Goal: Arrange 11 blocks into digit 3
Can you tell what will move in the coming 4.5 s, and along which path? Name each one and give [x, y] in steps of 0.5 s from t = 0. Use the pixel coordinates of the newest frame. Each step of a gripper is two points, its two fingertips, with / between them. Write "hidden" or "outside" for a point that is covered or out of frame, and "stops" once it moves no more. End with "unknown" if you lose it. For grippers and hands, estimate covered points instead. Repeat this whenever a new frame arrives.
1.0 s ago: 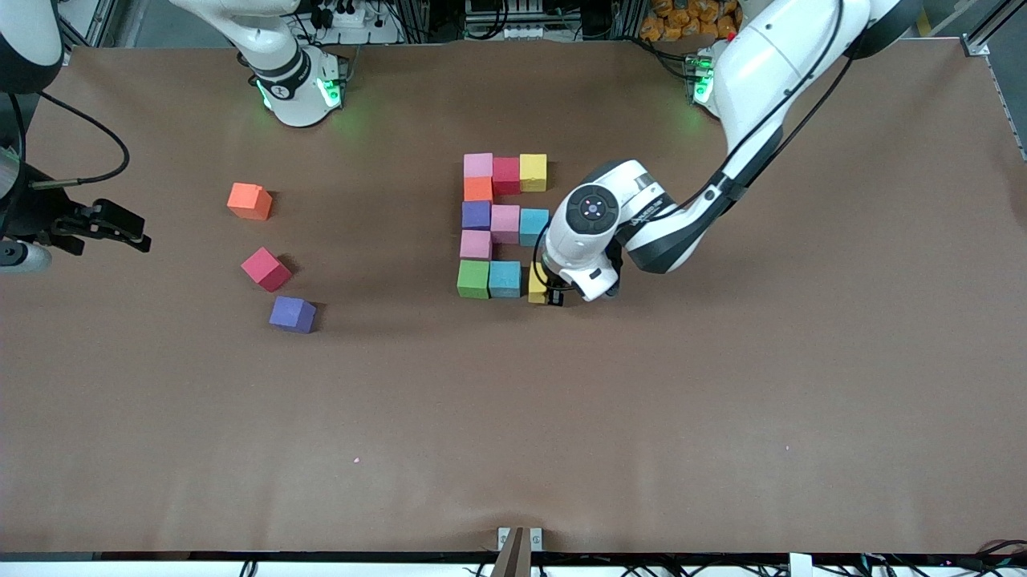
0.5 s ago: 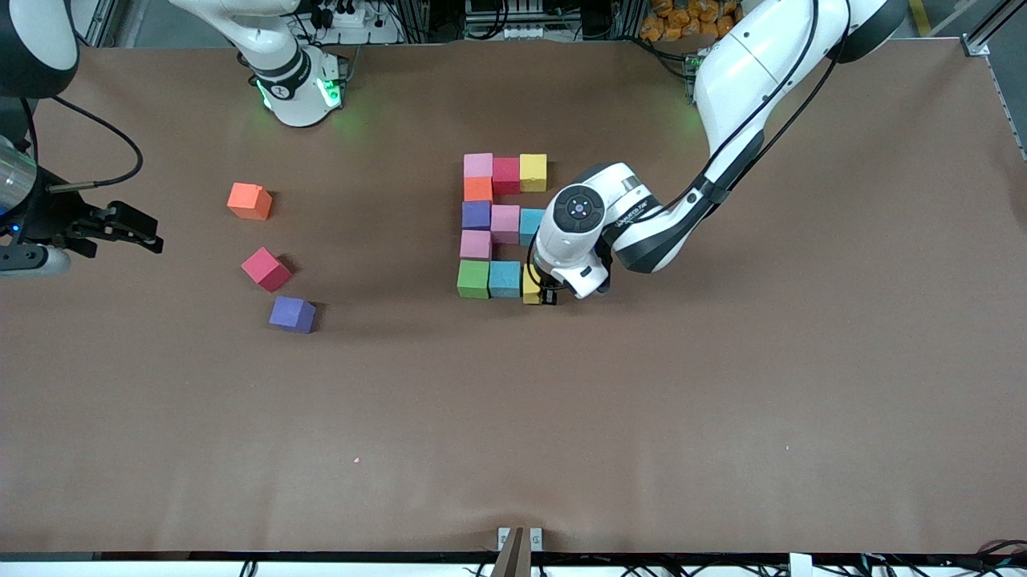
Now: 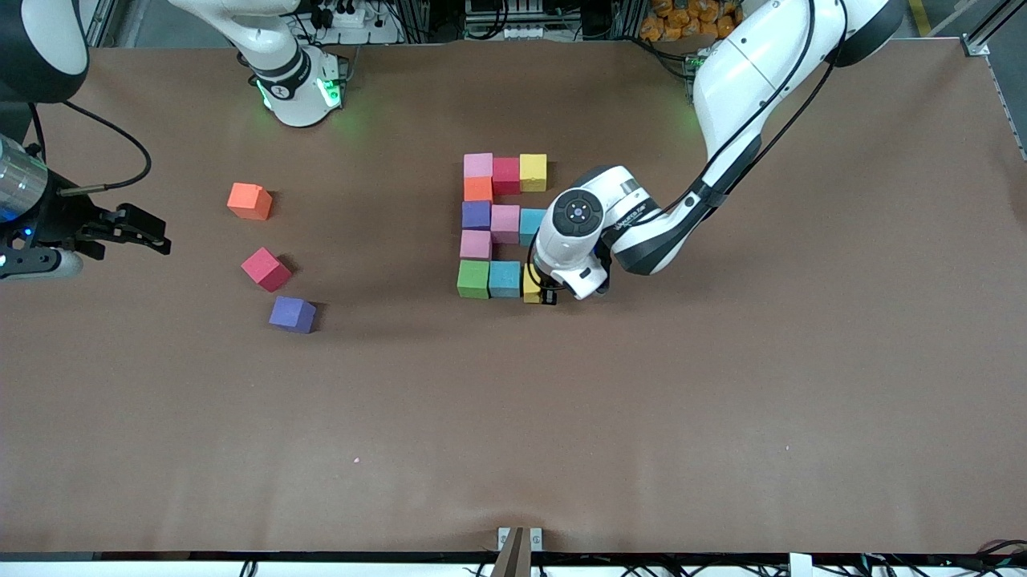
robot's left gripper: [543, 295]/[544, 271] [543, 295]/[544, 271] [540, 292]/[541, 268] [540, 291]/[541, 268] [537, 289]/[539, 266] [537, 301]/[540, 261] [551, 295]/[563, 253] [606, 291]/[639, 254] [682, 294]/[731, 265] [784, 266]/[848, 258]
robot's right gripper: [106, 254]/[167, 249] [93, 253]/[155, 250] [88, 244]/[151, 241] [85, 243]/[148, 240] [72, 242]/[135, 240] [71, 244]/[135, 241] [81, 244]/[145, 240] [85, 240]/[148, 236] [76, 241]/[139, 239] [85, 240]/[147, 238]

